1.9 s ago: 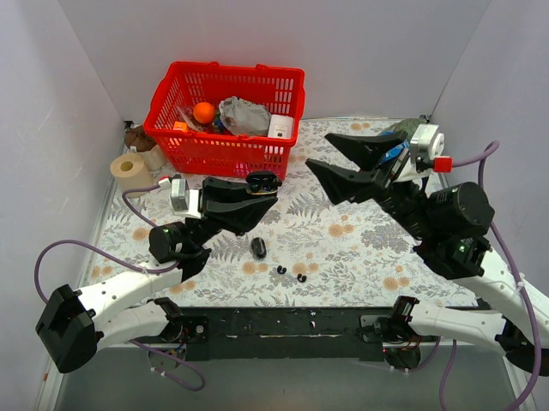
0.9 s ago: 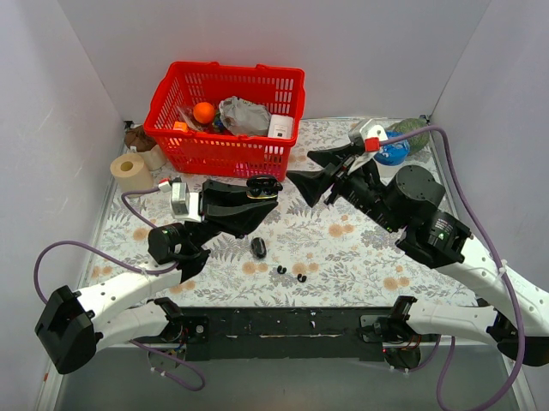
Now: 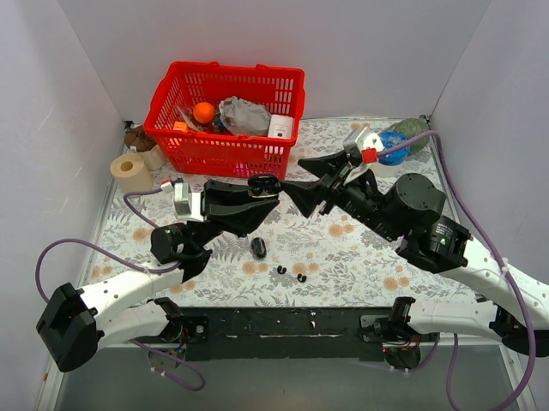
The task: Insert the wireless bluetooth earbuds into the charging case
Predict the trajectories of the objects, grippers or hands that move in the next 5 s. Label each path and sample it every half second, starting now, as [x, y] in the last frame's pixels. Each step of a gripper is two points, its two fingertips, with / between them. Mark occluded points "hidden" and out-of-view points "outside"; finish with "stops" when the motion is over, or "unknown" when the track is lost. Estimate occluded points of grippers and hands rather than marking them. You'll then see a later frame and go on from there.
black gold-rimmed charging case: [263, 186] [260, 187] [261, 185] [261, 185] [261, 184] [262, 184] [262, 188] [262, 190] [260, 188] [263, 186] [268, 201]
robot's left gripper: [275, 187]/[277, 198] [274, 187]/[275, 198] [274, 186]/[276, 197] [274, 186]/[276, 197] [274, 185]/[276, 196] [275, 185]/[277, 196] [273, 189]/[275, 200] [274, 191]/[276, 202] [274, 190]/[276, 201] [278, 186]/[280, 195] [278, 198]/[278, 210]
robot's right gripper: [279, 181]/[298, 161] [276, 183]/[295, 163] [295, 176]/[316, 156] [283, 181]/[304, 161] [279, 181]/[300, 160] [264, 192]/[283, 170] [300, 169]/[320, 151] [278, 184]/[297, 166] [277, 185]/[296, 167] [270, 194]/[288, 175] [299, 185]/[320, 161]

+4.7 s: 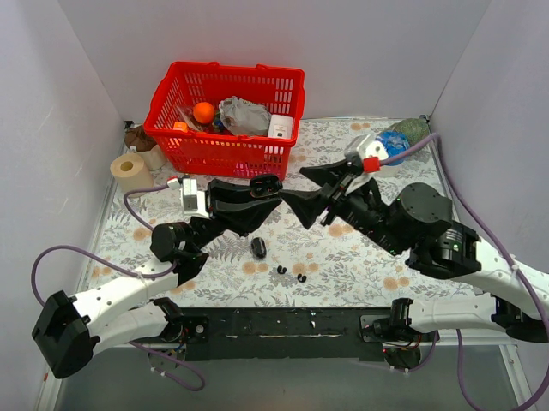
black gold-rimmed charging case: [266, 186] [269, 210] [273, 220] [272, 215] [271, 209] [269, 207] stops
robot's left gripper: [278, 188]/[280, 198] [281, 215]/[278, 227] [284, 227]/[279, 238] [284, 220]/[280, 232] [282, 215]/[279, 227] [281, 213]/[279, 225] stops
robot's right gripper: [280, 190]/[300, 169] [302, 192]/[319, 166] [300, 219]/[308, 196] [296, 224]/[306, 197] [288, 214]/[298, 194] [284, 215]/[294, 193] [279, 213]/[290, 192] [268, 210]/[283, 186] [294, 203]/[310, 176] [285, 205]/[301, 182] [286, 205]/[302, 182]

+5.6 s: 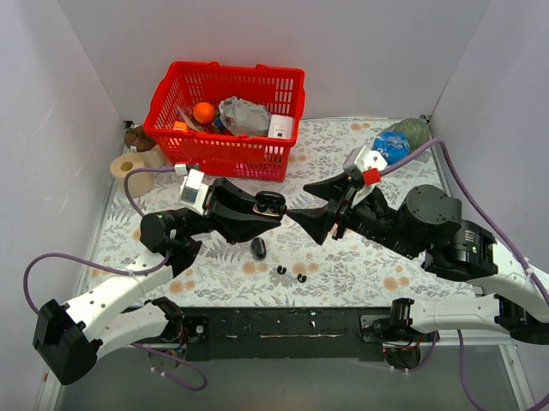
robot's left gripper: [281, 209]/[279, 221] [281, 208]/[279, 220] [280, 206]/[278, 218] [282, 205]/[281, 216] [283, 205]/[282, 216] [285, 209]/[285, 219] [285, 215]/[285, 226] [285, 212]/[285, 223] [283, 215]/[283, 227] [284, 208]/[285, 218] [284, 215]/[290, 216]
robot's right gripper: [287, 210]/[303, 187] [283, 209]/[299, 186] [280, 207]/[297, 184] [274, 207]/[291, 184] [274, 206]/[292, 180] [295, 167]/[295, 167] [270, 192]/[270, 192] [277, 192]/[277, 192] [278, 188]/[278, 188] [282, 193]/[282, 193] [320, 219]/[320, 219]

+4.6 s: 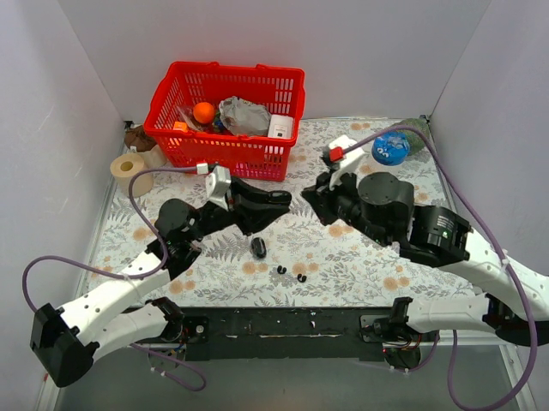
black gold-rimmed charging case: [280, 199] [277, 212] [261, 207] [245, 201] stops
robot's left gripper: [286, 198]/[289, 206] [276, 216]/[282, 216] [254, 211]/[260, 209] [239, 215]/[249, 210] [221, 227]/[241, 213] [232, 245]/[253, 235] [215, 252]/[239, 239] [211, 251]/[235, 236] [212, 247]/[236, 232] stops
robot's right gripper: [302, 191]/[303, 190] [323, 224]/[323, 224] [316, 227]/[316, 227] [314, 228]/[315, 228] [311, 234]/[312, 233] [298, 249]/[298, 249] [269, 264]/[269, 264] [267, 256]/[267, 256] [267, 267]/[267, 267] [259, 269]/[259, 269] [263, 257]/[263, 257]

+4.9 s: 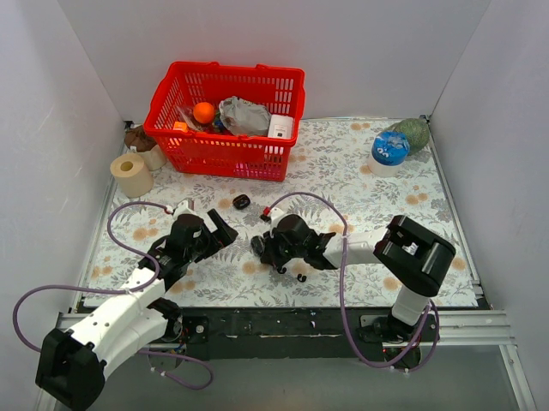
black oval charging case: [258, 246] [259, 243] [259, 243] [259, 243] hidden hidden hidden [261, 231] stops
robot's left gripper: [212, 246]/[236, 232] [214, 247]/[239, 234] [240, 228]/[265, 231] [252, 226]/[274, 241] [250, 236]/[271, 254] [248, 237]/[269, 254] [251, 237]/[266, 251] [252, 230]/[268, 244] [257, 226]/[270, 247] [259, 220]/[272, 243] [258, 221]/[271, 245]
robot's right gripper: [262, 259]/[262, 259] [279, 253]/[279, 253] [294, 246]/[297, 244] [301, 252]/[304, 250] [302, 254]/[305, 252] [305, 257]/[308, 255] [306, 258]/[309, 255] [305, 247]/[309, 245] [277, 222]/[296, 204] [257, 232]/[275, 215] [258, 232]/[276, 216]

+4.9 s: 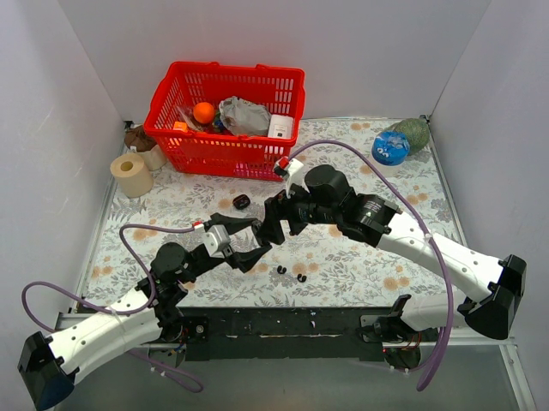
black oval charging case: [260, 233] [260, 233] [260, 232] [260, 232] [259, 231] [259, 230] [266, 233] [274, 236] [280, 238] [276, 236] [274, 235]
robot's left gripper: [258, 221]/[271, 245] [257, 221]/[270, 244] [257, 220]/[270, 243] [258, 220]/[272, 243] [257, 219]/[271, 242] [256, 219]/[271, 242] [257, 215]/[272, 237] [248, 200]/[272, 226] [282, 226]/[287, 258] [284, 225]/[288, 253] [286, 233]/[287, 242]
robot's right gripper: [257, 233]/[275, 217] [262, 227]/[281, 213] [264, 223]/[283, 208] [257, 230]/[275, 216] [262, 226]/[280, 213] [264, 224]/[272, 217] [270, 218]/[270, 218] [281, 201]/[281, 201] [284, 222]/[284, 222] stops

